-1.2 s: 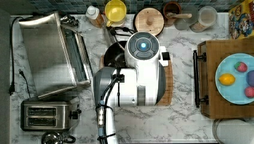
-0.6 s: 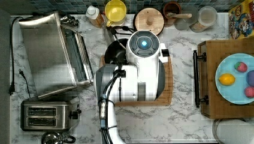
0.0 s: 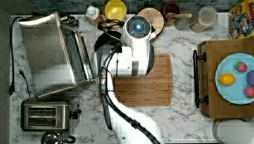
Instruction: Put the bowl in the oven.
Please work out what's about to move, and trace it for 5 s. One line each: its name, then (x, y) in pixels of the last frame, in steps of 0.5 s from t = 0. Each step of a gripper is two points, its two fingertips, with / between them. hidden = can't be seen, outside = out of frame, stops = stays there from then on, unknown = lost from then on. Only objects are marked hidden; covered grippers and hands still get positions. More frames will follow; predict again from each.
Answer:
black bowl: (111, 48) (100, 46) (88, 45) hidden hidden hidden hidden hidden hidden (63, 54) (63, 54)
gripper: (130, 51)/(126, 50) (117, 46)/(114, 46) (110, 44)/(106, 44) (99, 42)/(96, 43) (91, 48)/(88, 49) (89, 50)/(85, 51) (85, 56)/(82, 55) (85, 56)/(78, 56) (85, 54)/(75, 51) (91, 54)/(82, 49) (100, 50)/(91, 45)

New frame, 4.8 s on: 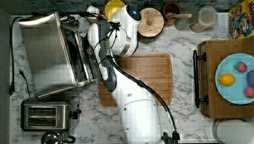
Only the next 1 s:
gripper: (97, 52)/(88, 47) (102, 47)/(92, 42) (101, 47)/(91, 41)

